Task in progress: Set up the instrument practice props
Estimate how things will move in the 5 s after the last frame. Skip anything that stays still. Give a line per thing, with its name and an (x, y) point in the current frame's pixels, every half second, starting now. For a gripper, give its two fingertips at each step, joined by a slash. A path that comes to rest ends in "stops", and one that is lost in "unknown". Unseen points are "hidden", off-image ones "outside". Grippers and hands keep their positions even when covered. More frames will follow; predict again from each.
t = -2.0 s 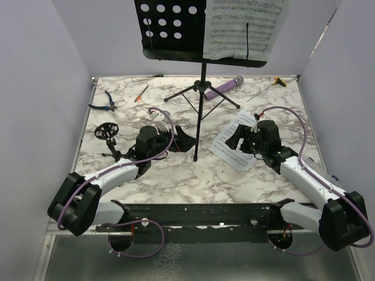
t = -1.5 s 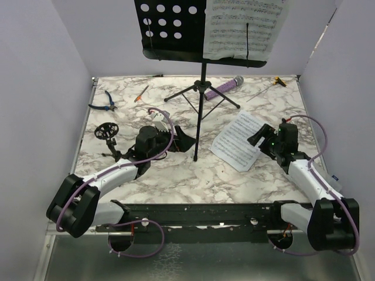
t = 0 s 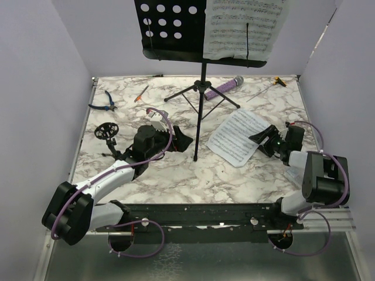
loose sheet music page: (239, 137) (233, 131) (234, 135) (234, 126) (235, 127) (227, 133) (214, 139) (209, 129) (210, 129) (211, 128) (214, 126)
robot's left gripper: (178, 137)/(193, 139) (178, 137)/(193, 139) (178, 137)/(193, 139) (178, 136)/(193, 140) (188, 132)/(201, 138) (198, 130)/(206, 138) (205, 135)/(205, 135) (202, 129)/(202, 129) (201, 129)/(201, 129) (199, 124)/(204, 134) (198, 124)/(204, 133)
robot's right gripper: (250, 138)/(257, 146) (247, 133)/(249, 138) (248, 126)/(250, 130) (249, 120)/(249, 120) (251, 118)/(251, 118) (238, 130)/(238, 130) (227, 132)/(228, 130) (225, 136)/(228, 133) (218, 133)/(218, 132) (218, 133)/(218, 133) (222, 132)/(222, 131)

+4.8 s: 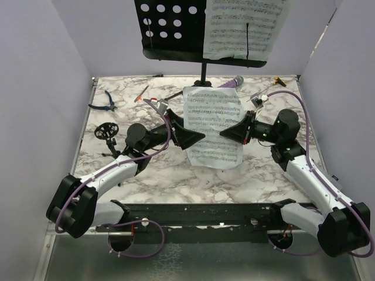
loose sheet music page: (213, 127) (216, 123) (212, 121) (213, 105) (215, 82) (215, 60) (215, 38) (209, 26) (195, 23) (191, 20) (191, 16)
robot's left gripper: (199, 124)/(205, 134) (190, 124)/(197, 129) (177, 119)/(187, 122) (157, 88)/(175, 92) (140, 64)/(161, 68) (144, 47)/(155, 49) (148, 43)/(155, 43) (152, 41)/(157, 41) (154, 44)/(156, 44) (153, 45)/(155, 45) (152, 44)/(153, 44)
robot's right gripper: (220, 132)/(220, 132) (222, 130)/(222, 130) (217, 131)/(217, 131) (220, 114)/(220, 114) (223, 90)/(223, 90) (221, 63)/(221, 63) (220, 44)/(220, 44) (213, 28)/(213, 28) (199, 24)/(200, 24) (200, 18)/(200, 18) (198, 15)/(198, 15)

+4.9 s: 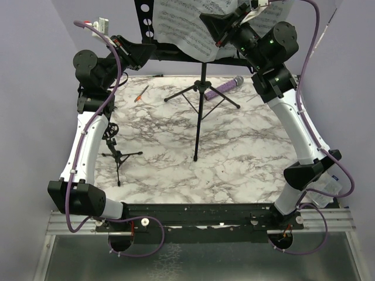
loose sheet music page: (192, 16) (188, 16) (185, 15) (183, 14) (182, 15) stops
robot's left gripper: (152, 44)/(153, 44) (152, 45)/(152, 45) (151, 47)/(151, 47) (150, 49)/(150, 49) (149, 50)/(149, 50) (150, 51)/(150, 51) stops
robot's right gripper: (200, 14)/(200, 14) (196, 14)/(196, 13) (198, 10)/(198, 10) (197, 7)/(197, 7) (199, 6)/(199, 6) (191, 12)/(191, 12) (189, 12)/(189, 12) (192, 9)/(192, 9) (193, 7)/(194, 7) (194, 7)/(194, 7) (192, 4)/(192, 4)

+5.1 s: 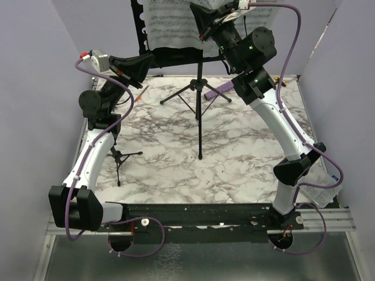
loose sheet music page: (180, 15) (180, 14) (174, 16) (164, 21) (157, 23) stops
robot's left gripper: (151, 53)/(152, 53) (151, 54)/(151, 54) (151, 54)/(151, 54) (152, 52)/(152, 53) (150, 49)/(157, 55) (147, 48)/(155, 55) (147, 51)/(155, 56) (146, 55)/(156, 62) (143, 67)/(158, 78) (148, 100)/(162, 107) (162, 120)/(174, 120)
robot's right gripper: (192, 3)/(192, 3) (194, 3)/(194, 3) (191, 1)/(191, 1) (171, 21)/(171, 21) (164, 27)/(166, 26) (169, 40)/(176, 34) (183, 33)/(185, 32) (182, 30)/(189, 26) (189, 43)/(204, 35) (196, 92)/(212, 81) (201, 119)/(214, 116)

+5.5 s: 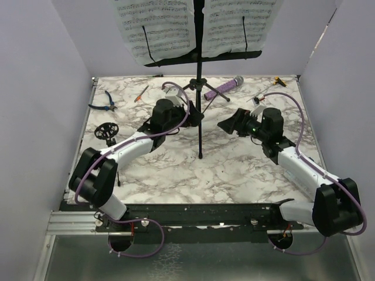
loose sheet music page: (155, 25) (155, 25) (154, 24) (149, 22) (142, 20) (120, 19) stops
black tripod music stand: (199, 68) (199, 68) (198, 67) (194, 66) (188, 64) (170, 61) stops
second sheet music page: (240, 21) (239, 21) (238, 21) (233, 20) (224, 19) (200, 15) stops
robot's left gripper: (190, 114)/(203, 115) (197, 117)/(205, 117) (199, 114)/(201, 115) (194, 112)/(196, 112) (189, 112)/(190, 112) (173, 108)/(175, 108) (172, 104)/(174, 104) (168, 107)/(184, 107) (173, 115)/(191, 115) (176, 122)/(193, 124) (175, 124)/(191, 127)
robot's right gripper: (218, 123)/(230, 125) (219, 126)/(231, 126) (219, 127)/(231, 127) (218, 126)/(230, 127) (217, 123)/(229, 124) (217, 121)/(229, 122) (217, 121)/(230, 122) (218, 121)/(230, 123) (219, 121)/(233, 123) (219, 97)/(233, 101) (229, 79)/(237, 89)

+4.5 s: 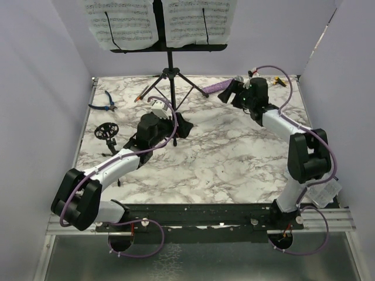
purple glitter microphone: (223, 85) (223, 85) (223, 85) (222, 82) (222, 76) (223, 72) (227, 72) (236, 72) (247, 84) (236, 112) (220, 133)
robot's left gripper: (176, 122)/(193, 124) (175, 124)/(191, 127) (176, 126)/(192, 130) (177, 129)/(193, 132) (177, 130)/(193, 134) (178, 131)/(193, 134) (178, 131)/(193, 134) (177, 129)/(193, 133) (176, 123)/(191, 128) (184, 127)/(197, 134) (210, 140)/(216, 151)
robot's right gripper: (219, 96)/(233, 100) (229, 79)/(237, 89) (225, 79)/(229, 91) (227, 72)/(227, 83) (228, 69)/(227, 79) (233, 67)/(231, 76) (237, 70)/(237, 74) (243, 70)/(244, 74) (256, 80)/(259, 83) (240, 104)/(244, 102) (224, 125)/(225, 123)

